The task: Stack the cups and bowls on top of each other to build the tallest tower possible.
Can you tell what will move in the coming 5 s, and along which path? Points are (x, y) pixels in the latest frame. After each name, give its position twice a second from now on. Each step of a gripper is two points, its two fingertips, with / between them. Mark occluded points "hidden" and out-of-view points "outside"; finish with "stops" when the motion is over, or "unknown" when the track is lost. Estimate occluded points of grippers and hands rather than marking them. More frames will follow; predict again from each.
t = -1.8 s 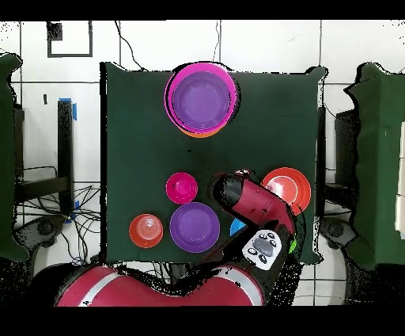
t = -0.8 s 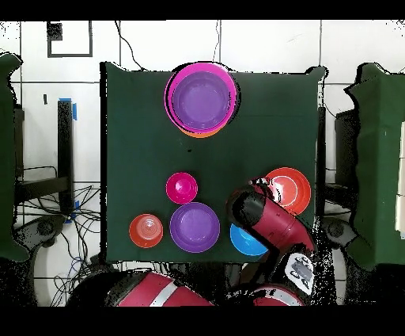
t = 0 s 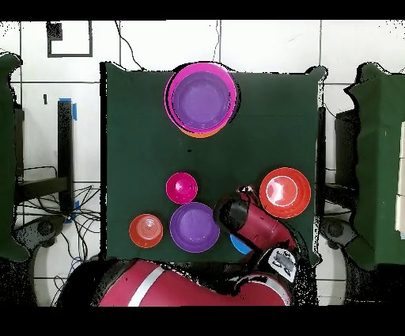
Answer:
blue bowl: (253, 233) (253, 233) (253, 233) (253, 233) (253, 233) (254, 235) (256, 240) (257, 241) (255, 235) (249, 228) (243, 214)
gripper: (255, 193)/(258, 204) (249, 197)/(253, 208) (244, 200)/(248, 211) (241, 205)/(245, 216) (241, 209)/(245, 220) (242, 214)/(246, 225) (244, 222)/(244, 222) (249, 220)/(249, 220) (253, 211)/(253, 211) (245, 206)/(245, 206) (241, 192)/(241, 192)

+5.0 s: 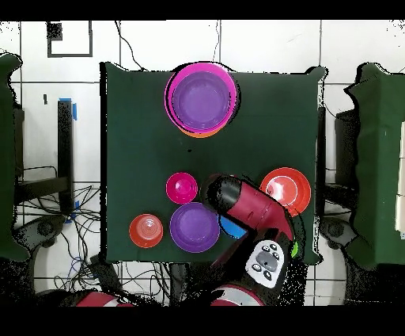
blue bowl: (242, 216) (247, 196) (248, 178) (240, 162) (232, 147) (227, 137) (224, 129) (216, 130) (212, 140) (219, 148) (226, 148)
large pink bowl: (201, 98) (201, 98) (201, 98) (201, 98) (201, 98) (200, 98) (196, 93) (193, 91) stops
purple bowl: (201, 100) (201, 100) (201, 100) (201, 100) (201, 100) (200, 99) (196, 94) (194, 93) stops
gripper: (241, 192)/(241, 192) (248, 173)/(248, 173) (249, 156)/(249, 156) (242, 139)/(242, 139) (235, 130)/(235, 130) (233, 124)/(233, 124) (230, 117)/(230, 117) (225, 118)/(225, 118) (223, 131)/(223, 131) (232, 137)/(232, 137) (238, 131)/(238, 131)

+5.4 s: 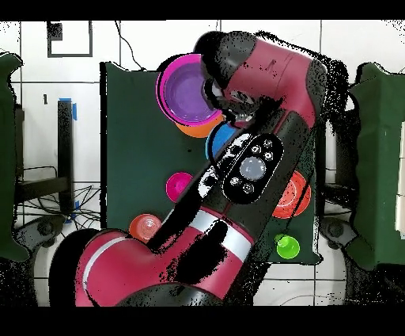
blue bowl: (232, 146) (240, 134) (239, 121) (230, 110) (216, 105) (205, 101) (199, 98) (197, 96) stops
gripper: (247, 123)/(247, 123) (255, 109)/(255, 109) (251, 96)/(251, 96) (235, 87)/(235, 87) (218, 82)/(218, 82) (210, 80)/(210, 80) (208, 78)/(208, 78) stops

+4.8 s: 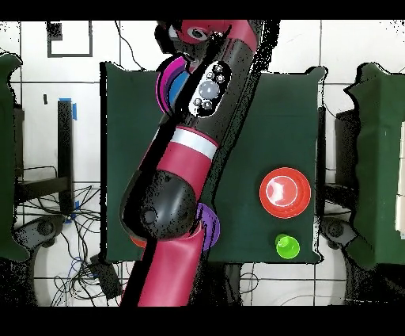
gripper: (205, 77)/(205, 77) (206, 73)/(205, 81) (207, 71)/(205, 83) (209, 71)/(207, 83) (212, 67)/(209, 80) (210, 62)/(207, 76) (221, 71)/(216, 86) (252, 87)/(248, 103) (274, 107)/(274, 123) (289, 115)/(289, 131) (297, 132)/(298, 146)

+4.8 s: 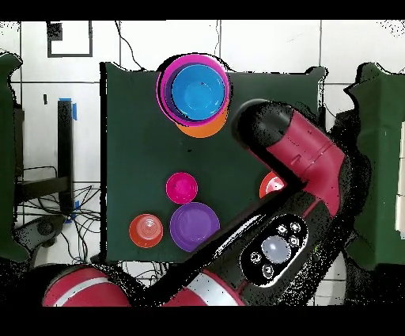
gripper: (294, 122)/(295, 137) (298, 140)/(299, 154) (294, 152)/(295, 165) (285, 161)/(286, 174) (280, 159)/(281, 172) (267, 153)/(269, 166) (252, 156)/(251, 169) (236, 168)/(233, 180) (216, 181)/(211, 193) (213, 191)/(207, 202) (227, 199)/(222, 209)

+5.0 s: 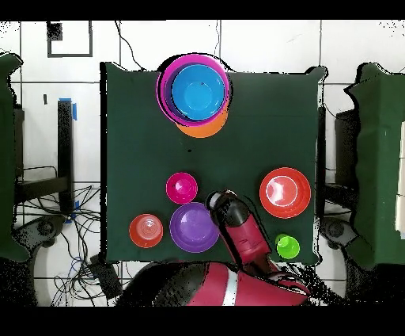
purple bowl: (195, 227) (193, 228) (187, 231) (182, 233) (181, 234) (181, 234) (181, 236) (180, 238) (185, 242) (199, 244) (214, 229)
gripper: (226, 198)/(221, 208) (225, 205)/(221, 215) (220, 208)/(215, 218) (212, 209)/(208, 220) (209, 210)/(206, 222) (204, 210)/(201, 221) (197, 208)/(194, 219) (194, 216)/(194, 216) (195, 219)/(195, 219) (206, 224)/(206, 224) (222, 207)/(222, 207)

